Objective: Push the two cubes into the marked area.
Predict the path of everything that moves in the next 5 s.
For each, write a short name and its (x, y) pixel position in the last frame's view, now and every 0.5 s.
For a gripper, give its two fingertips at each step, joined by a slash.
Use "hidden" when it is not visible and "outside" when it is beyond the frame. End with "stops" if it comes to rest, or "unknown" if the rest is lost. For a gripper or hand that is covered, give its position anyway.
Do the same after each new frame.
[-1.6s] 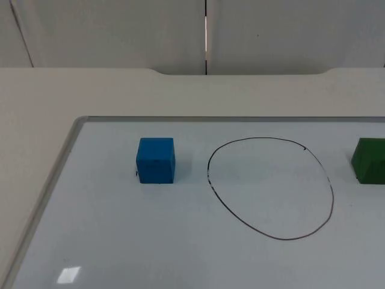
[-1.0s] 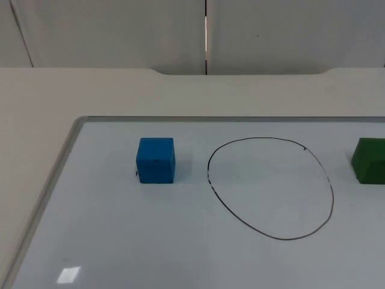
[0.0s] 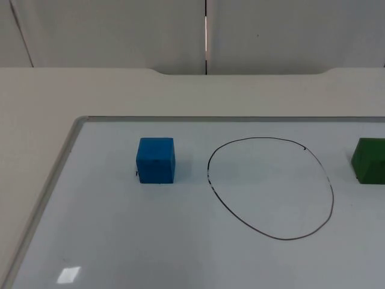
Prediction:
blue cube: (156, 160) (156, 160) (156, 160) (156, 160) (156, 160) (156, 160) (156, 160) (156, 160) (156, 160) (165, 161) (182, 166)
robot's left gripper: outside outside (33, 91)/(34, 91) (76, 114)/(76, 114) (92, 129)/(92, 129) (113, 138)/(113, 138) (118, 149)/(118, 149) (123, 163)/(123, 163) (134, 165)/(134, 165) (149, 165)/(149, 165) (165, 171)/(165, 171)

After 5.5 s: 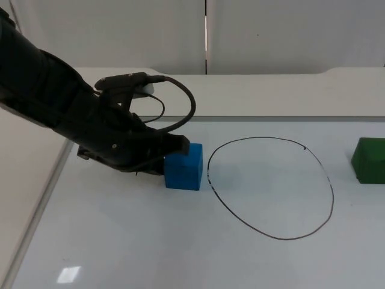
blue cube: (183, 166) (187, 167) (194, 168) (202, 169) (211, 170) (220, 170) (228, 170) (235, 170) (242, 171) (247, 171) (247, 171)
robot's left gripper: (165, 170)/(165, 170) (170, 171)/(170, 171) (183, 177)/(183, 177) (185, 178)/(185, 178) (191, 178)/(191, 178) (203, 184)/(203, 184) (208, 173)/(208, 173) (222, 172)/(222, 172) (226, 167)/(226, 167) (226, 146)/(226, 146) (185, 41)/(185, 41)

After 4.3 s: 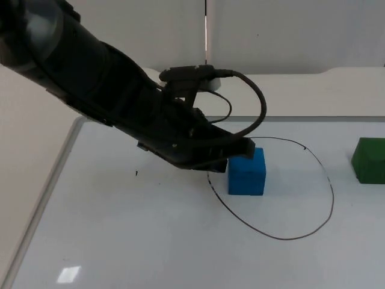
robot's left gripper: (227, 169)/(227, 169) (215, 87)/(215, 87) (125, 3)/(125, 3) outside outside outside outside outside outside outside outside

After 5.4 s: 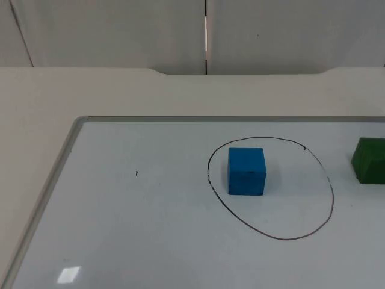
green cube: (376, 161) (376, 161) (376, 161) (376, 161) (376, 161) (367, 159) (358, 158) (350, 158) (343, 157) (333, 157) (321, 158)
robot's right gripper: outside outside outside outside outside outside outside outside (384, 137)/(384, 137) (373, 135)/(373, 135) (360, 131)/(360, 131)

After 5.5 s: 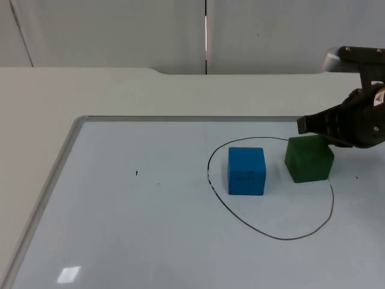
green cube: (309, 158) (307, 159) (299, 161) (291, 163) stops
robot's right gripper: (351, 133)/(351, 133) (352, 137)/(352, 137) (335, 145)/(335, 145) (347, 147)/(347, 147) outside outside outside outside outside outside outside

